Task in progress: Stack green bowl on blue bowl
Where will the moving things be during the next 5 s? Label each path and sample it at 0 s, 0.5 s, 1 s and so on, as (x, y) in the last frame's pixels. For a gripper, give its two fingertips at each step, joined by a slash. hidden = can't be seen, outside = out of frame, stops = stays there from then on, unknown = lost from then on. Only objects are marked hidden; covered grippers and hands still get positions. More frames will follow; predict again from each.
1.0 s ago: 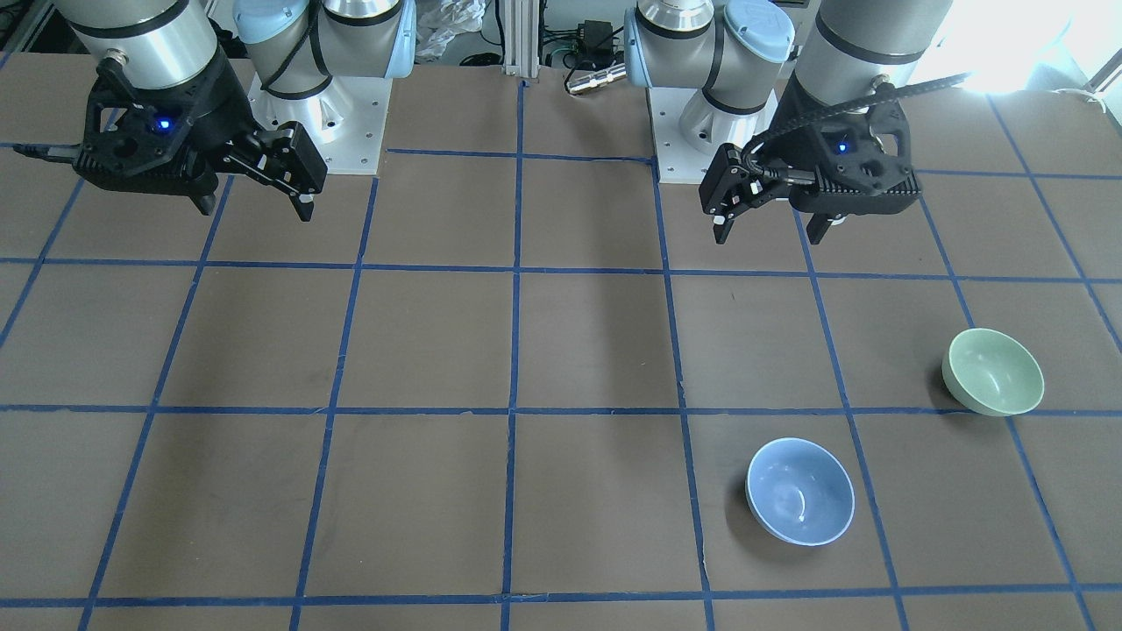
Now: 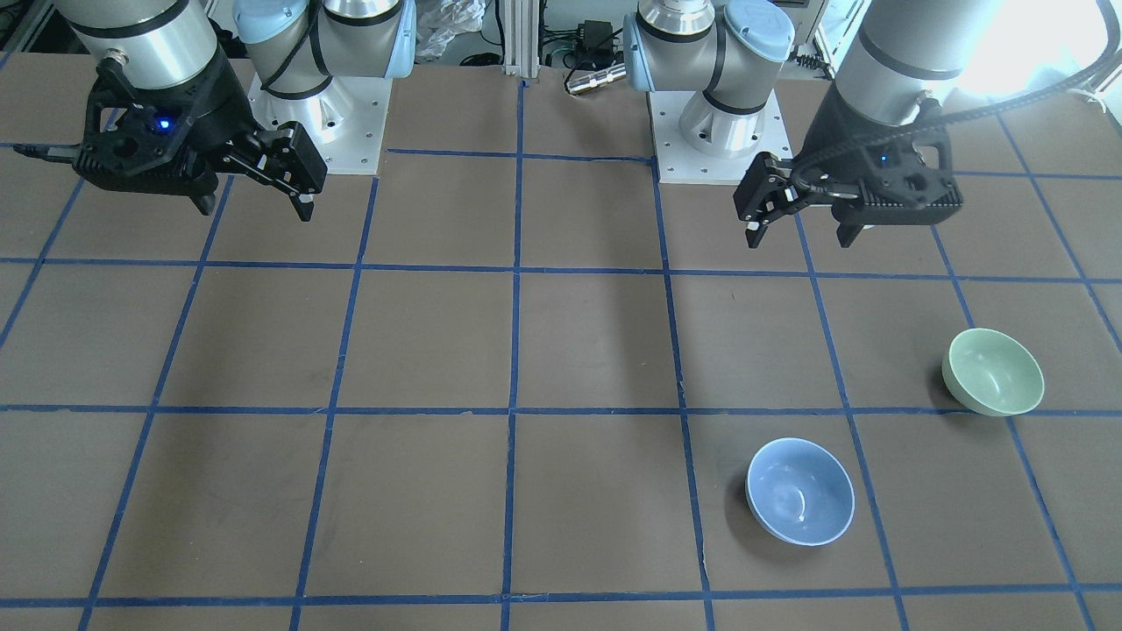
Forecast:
green bowl: (992, 372) (992, 372) (992, 372) (992, 372) (992, 372) (996, 370) (1001, 369) (1006, 367) (999, 379) (945, 414) (860, 462)
robot's left gripper: (835, 241)/(752, 241) (917, 258)/(837, 256) (1018, 277)/(944, 267) (1090, 312)/(1021, 303) (1090, 350)/(1026, 344) (1067, 372)/(1010, 365) (1039, 381)/(1013, 377) (1033, 381)/(1031, 380) (1041, 398)/(1038, 397) (945, 437)/(942, 436) (892, 474)/(889, 474)

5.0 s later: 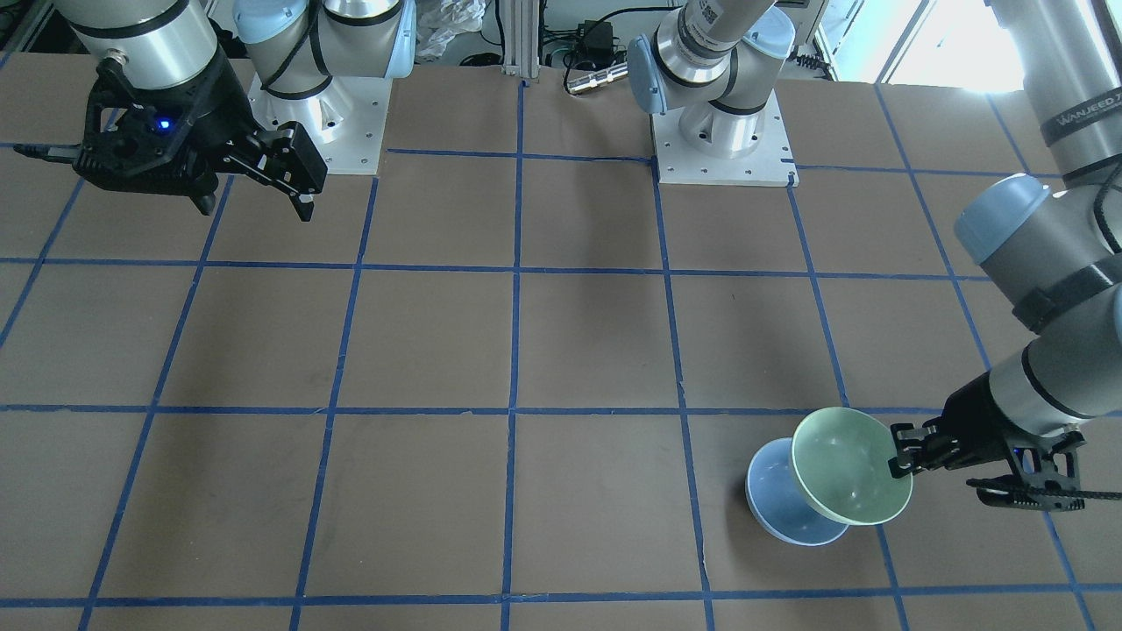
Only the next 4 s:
green bowl: (852, 466) (831, 482) (819, 485) (808, 487) stops
robot's left gripper: (890, 477)/(887, 476) (873, 486)/(870, 486) (867, 484)/(859, 484) (888, 475)/(844, 473) (867, 412)/(791, 410) (796, 298)/(711, 299) (801, 250)/(716, 253) (802, 246)/(717, 249) (803, 241)/(717, 244)

